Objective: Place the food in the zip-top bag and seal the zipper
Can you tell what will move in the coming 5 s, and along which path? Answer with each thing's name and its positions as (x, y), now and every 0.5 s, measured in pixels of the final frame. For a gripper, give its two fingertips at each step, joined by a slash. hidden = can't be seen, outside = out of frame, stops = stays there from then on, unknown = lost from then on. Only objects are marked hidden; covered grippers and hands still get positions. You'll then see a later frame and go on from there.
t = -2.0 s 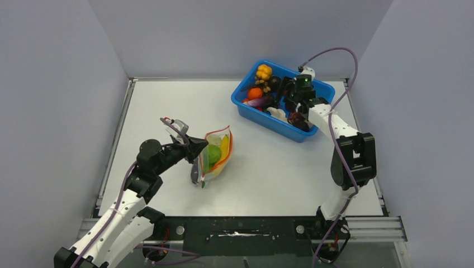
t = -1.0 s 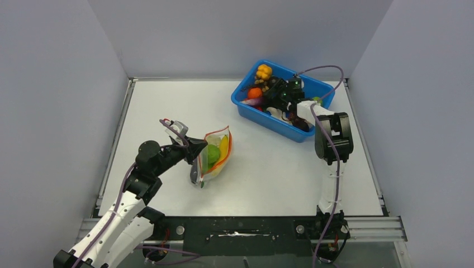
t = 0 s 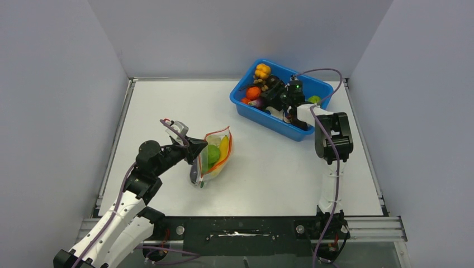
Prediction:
small purple-and-white eggplant: (260, 103) (260, 103) (256, 102) (256, 102) (258, 97) (269, 91) (276, 97) (248, 119) (224, 140) (216, 152) (216, 153)
robot's left gripper: (207, 142)/(207, 142) (207, 142)/(207, 142) (207, 142)/(207, 142) (207, 142)/(207, 142) (207, 142)/(207, 142) (208, 142)/(208, 142) (209, 139)/(209, 139) (211, 132)/(211, 132) stops
robot's right gripper: (260, 95)/(266, 101) (258, 94)/(266, 104) (255, 95)/(260, 106) (256, 96)/(259, 103) (264, 93)/(267, 99) (277, 84)/(283, 89) (286, 86)/(294, 89) (248, 107)/(257, 107) (222, 130)/(231, 128) (212, 144)/(221, 142) (213, 143)/(227, 139)

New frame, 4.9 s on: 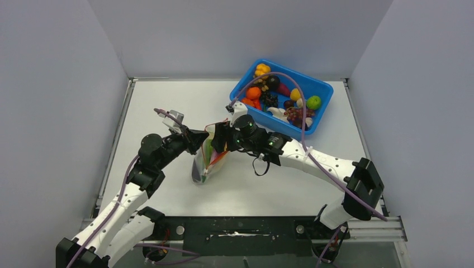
clear zip-top bag with red zipper: (210, 153) (213, 156) (219, 158) (221, 158) (222, 152) (225, 150) (226, 151) stops
small purple-and-white eggplant: (216, 153) (220, 157) (221, 166) (221, 166) (223, 156) (226, 151) (226, 149) (226, 151) (227, 154) (226, 157) (224, 158)
robot's left gripper: (208, 132)/(208, 132) (211, 135)/(211, 135) (218, 137)/(218, 137) (220, 137)/(220, 137) (208, 130)/(213, 136) (207, 145)/(212, 152) (209, 141)/(214, 148) (214, 143)/(214, 144) (215, 149)/(215, 149) stops
robot's right gripper: (212, 144)/(226, 140) (222, 143)/(232, 133) (225, 178)/(225, 161) (219, 173)/(219, 171) (220, 156)/(220, 156) (227, 140)/(227, 140) (225, 142)/(225, 142) (224, 143)/(224, 143) (224, 147)/(228, 134) (219, 153)/(219, 139) (216, 153)/(215, 143)

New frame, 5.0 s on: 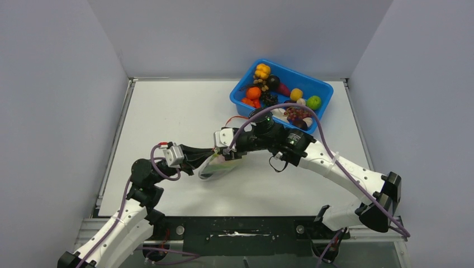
clear zip-top bag with red zipper: (225, 154) (226, 156) (226, 157) (227, 157) (227, 158) (227, 157) (227, 158) (227, 160) (227, 160) (230, 162) (231, 158)
robot's left gripper: (214, 151)/(214, 151) (214, 153)/(214, 153) (215, 155)/(215, 155) (215, 155)/(215, 155) (215, 155)/(215, 155) (213, 155)/(213, 155) (214, 151)/(216, 155) (216, 149)/(217, 154) (217, 152)/(217, 152) (205, 142)/(205, 142) (201, 140)/(201, 140)
robot's right gripper: (216, 152)/(215, 143) (216, 149)/(216, 149) (219, 151)/(218, 144) (216, 156)/(214, 148) (213, 156)/(213, 154) (222, 150)/(222, 148) (225, 148)/(225, 147) (223, 151)/(222, 150) (221, 152)/(221, 151) (230, 144)/(229, 143) (243, 144)/(243, 142)

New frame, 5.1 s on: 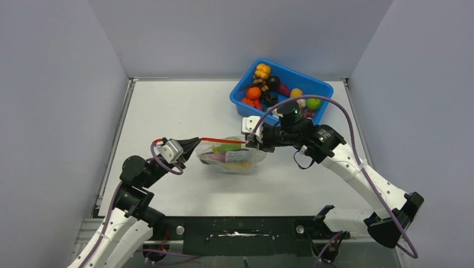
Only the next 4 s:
clear zip-top bag with red zipper: (230, 155) (228, 159) (225, 158) (223, 156) (217, 169) (214, 167) (202, 167) stops
small purple-and-white eggplant: (216, 157) (212, 158) (208, 156) (207, 155) (201, 164) (201, 155) (186, 156) stops
robot's left gripper: (199, 139)/(199, 139) (197, 137)/(197, 137) (193, 135)/(193, 135) (188, 136)/(188, 136) (182, 144)/(182, 144) (183, 137)/(183, 137) (169, 128)/(186, 130) (168, 125)/(185, 123) (169, 126)/(185, 125)
robot's right gripper: (246, 144)/(246, 142) (251, 146)/(252, 144) (256, 145)/(256, 144) (259, 148)/(259, 146) (253, 160)/(253, 159) (257, 140)/(259, 136) (255, 133)/(270, 119) (264, 121)/(284, 118) (279, 113)/(300, 114)

